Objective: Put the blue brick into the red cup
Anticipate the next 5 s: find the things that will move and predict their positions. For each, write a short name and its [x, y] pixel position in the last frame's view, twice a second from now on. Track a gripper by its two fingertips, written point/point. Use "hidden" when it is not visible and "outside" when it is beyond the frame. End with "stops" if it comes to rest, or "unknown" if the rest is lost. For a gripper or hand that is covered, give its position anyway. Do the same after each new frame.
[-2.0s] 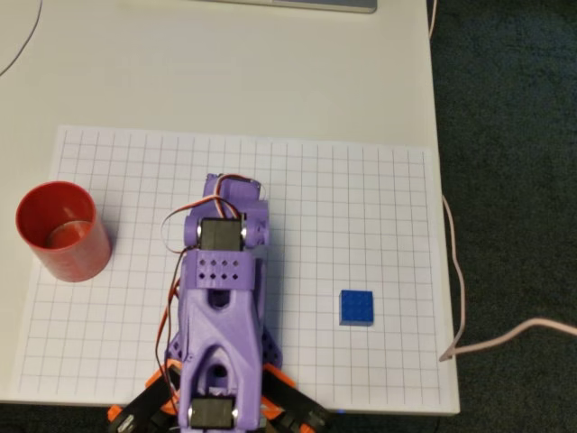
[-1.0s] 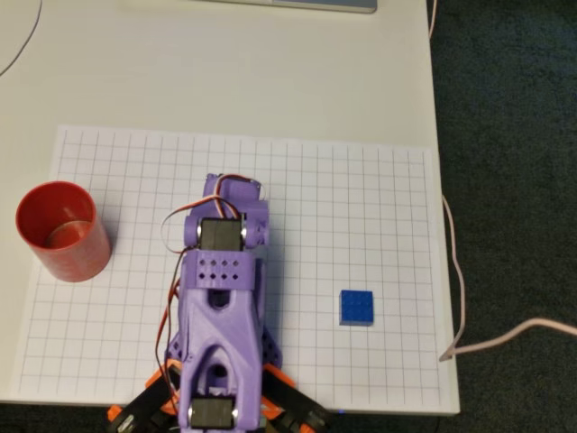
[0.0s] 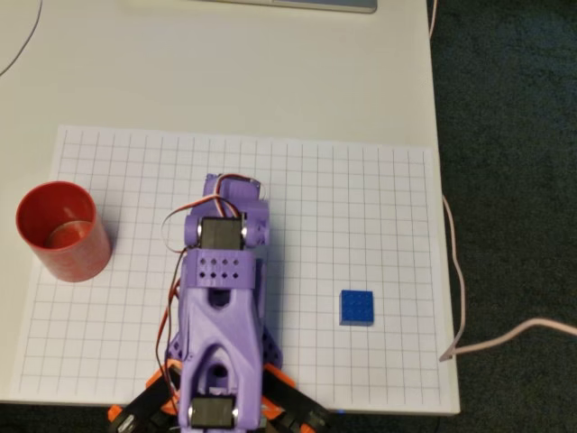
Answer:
gripper: [233, 203]/[233, 203] [253, 140]/[253, 140] [345, 124]/[345, 124] [451, 253]/[451, 253] [393, 299]/[393, 299] [359, 298]/[359, 298] [344, 288]/[428, 300] [325, 298]/[415, 331] [325, 309]/[382, 330] [328, 311]/[350, 318] [418, 269]/[444, 270]

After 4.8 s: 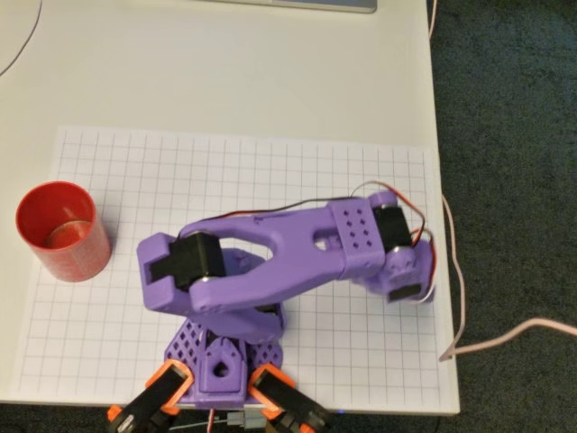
blue brick: hidden hidden hidden [19, 168] [37, 182] [59, 199] [59, 216] [59, 235] stops
gripper: [386, 294]/[411, 299] [412, 205]/[436, 193] [256, 93]/[262, 68] [61, 154]/[45, 126] [38, 217]/[15, 193] [85, 212]/[63, 191] [86, 216]/[60, 190] [86, 210]/[20, 136] [84, 212]/[82, 210] [159, 69]/[159, 69] [265, 48]/[265, 48]

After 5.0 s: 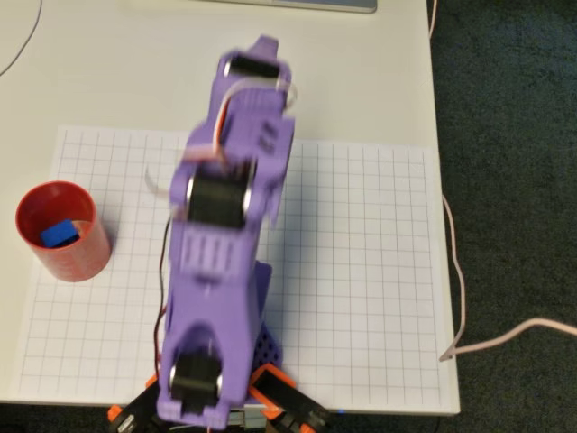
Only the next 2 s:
gripper: [265, 48]/[265, 48] [247, 109]/[247, 109] [241, 189]/[241, 189] [235, 202]/[235, 202] [235, 202]/[235, 202]

